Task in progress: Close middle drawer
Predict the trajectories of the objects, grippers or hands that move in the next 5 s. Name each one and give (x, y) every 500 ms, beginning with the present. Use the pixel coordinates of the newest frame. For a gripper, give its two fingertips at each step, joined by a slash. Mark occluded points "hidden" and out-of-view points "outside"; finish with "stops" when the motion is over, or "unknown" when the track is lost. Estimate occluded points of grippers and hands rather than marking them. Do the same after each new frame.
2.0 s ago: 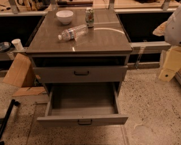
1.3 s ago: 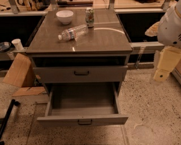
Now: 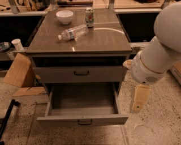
robot gripper: (123, 65)/(135, 111) (121, 77)/(132, 120) (120, 89)/(130, 129) (118, 95)/(127, 133) (114, 102)/(123, 136) (111, 112)/(117, 138) (109, 120)/(108, 136) (109, 121)/(108, 137) (109, 122)/(108, 135) (109, 123)/(109, 133) (109, 123)/(109, 131)

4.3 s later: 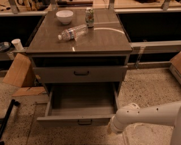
grey drawer with black handle: (83, 106) (83, 106) (83, 106) (83, 106) (83, 106) (83, 100) (83, 98) (83, 98) (83, 98) (83, 96) (83, 95)
robot gripper: (109, 123)/(109, 133) (109, 123)/(109, 131) (109, 124)/(109, 130) (109, 124)/(109, 129) (107, 122)/(111, 136) (108, 114)/(112, 135) (109, 113)/(112, 128) (110, 114)/(111, 119) (110, 112)/(111, 115) (111, 109)/(111, 112) (111, 106)/(111, 110)

